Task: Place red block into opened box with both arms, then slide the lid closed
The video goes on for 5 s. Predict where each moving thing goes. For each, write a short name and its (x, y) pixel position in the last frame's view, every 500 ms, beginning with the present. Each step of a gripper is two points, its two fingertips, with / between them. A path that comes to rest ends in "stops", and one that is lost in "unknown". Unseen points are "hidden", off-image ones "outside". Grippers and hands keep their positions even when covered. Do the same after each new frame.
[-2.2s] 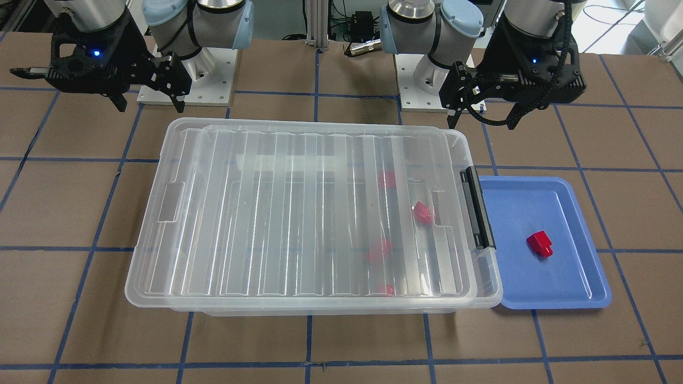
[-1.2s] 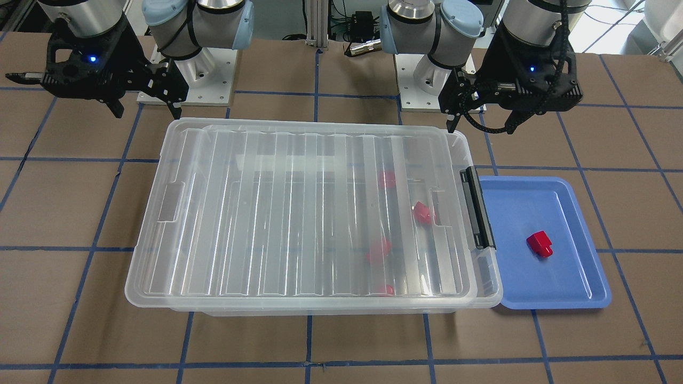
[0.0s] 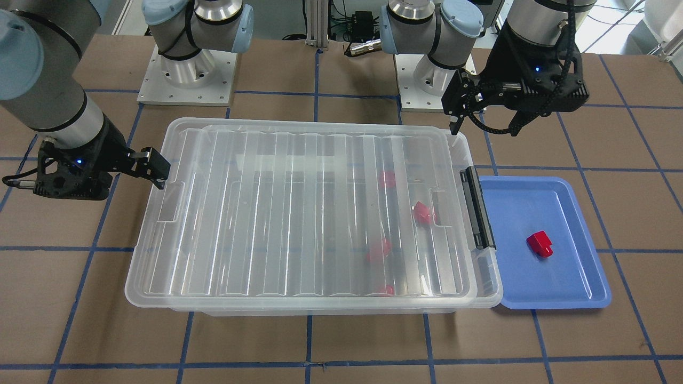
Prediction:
clear plastic lid: (305, 211) (304, 211) (302, 211) (301, 211) (276, 210) (250, 209) (237, 209) (231, 208) (224, 207) stops
red block: (540, 244) (540, 244) (540, 244) (540, 244) (540, 244) (540, 244) (540, 244) (540, 244) (540, 244) (541, 246) (569, 236)
robot's left gripper: (508, 133)/(455, 132) (508, 135)/(455, 133) (509, 135)/(455, 134) (514, 133)/(460, 132) (579, 142)/(529, 146) (625, 177)/(586, 187) (597, 209)/(563, 221) (567, 225)/(536, 236) (553, 232)/(524, 242) (541, 238)/(526, 242) (564, 234)/(552, 238)
robot's right gripper: (161, 184)/(113, 182) (168, 194)/(121, 192) (167, 200)/(121, 198) (158, 200)/(111, 199) (130, 199)/(83, 198) (104, 198)/(55, 197) (94, 197)/(45, 195) (84, 195)/(35, 194) (81, 194)/(32, 192) (72, 185)/(20, 183) (59, 133)/(3, 127)

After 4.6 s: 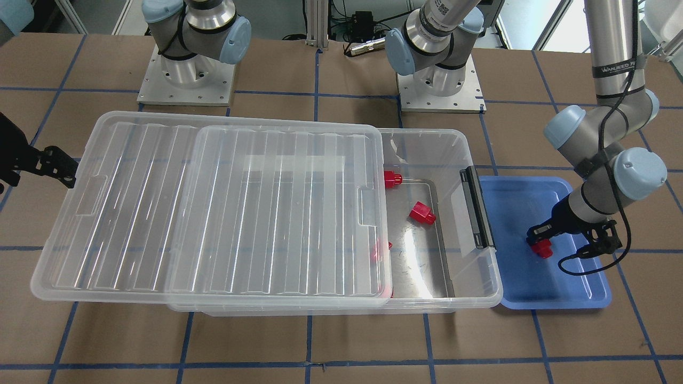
red block: (541, 246) (573, 235) (513, 221) (452, 213) (426, 222) (420, 224) (415, 226) (411, 228) stops
robot's left gripper: (541, 238)/(528, 243) (568, 231)/(556, 235) (536, 194)/(519, 196) (450, 206)/(434, 208) (431, 212)/(416, 214) (420, 219)/(406, 220) (415, 222)/(402, 224) (429, 226)/(399, 229) (457, 202)/(412, 205) (480, 148)/(430, 151) (496, 136)/(444, 139)
robot's right gripper: (70, 182)/(18, 179) (59, 127)/(2, 120) (68, 109)/(12, 103) (86, 113)/(31, 108) (88, 115)/(33, 110) (88, 115)/(33, 110) (87, 115)/(32, 110) (87, 115)/(31, 110) (82, 116)/(26, 111) (62, 145)/(7, 140) (35, 171)/outside

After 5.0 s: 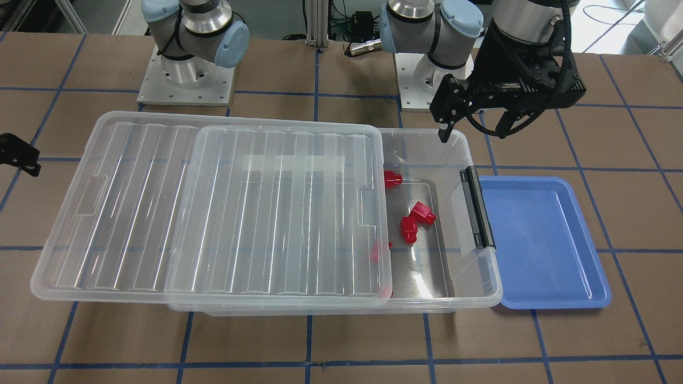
clear plastic lid: (224, 207) (224, 207) (226, 207) (237, 208) (263, 210) (289, 211) (302, 211) (308, 211) stops
robot's right gripper: (35, 169)/outside (49, 188)/outside (61, 190)/(12, 188) (79, 191)/(32, 191) (110, 195)/(63, 193) (134, 197)/(88, 194) (149, 198)/(103, 194) (153, 198)/(108, 195) (153, 198)/(108, 195) (146, 197)/(99, 193) (137, 147)/(86, 143)

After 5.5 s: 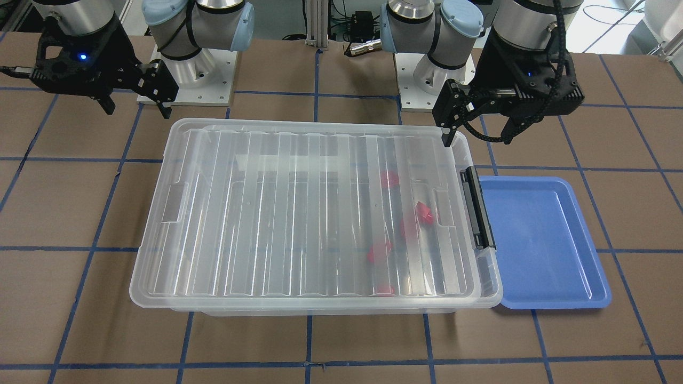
robot's right gripper: (167, 115)/(116, 111) (188, 113)/(136, 111) (184, 111)/(131, 109) (181, 109)/(127, 107) stops

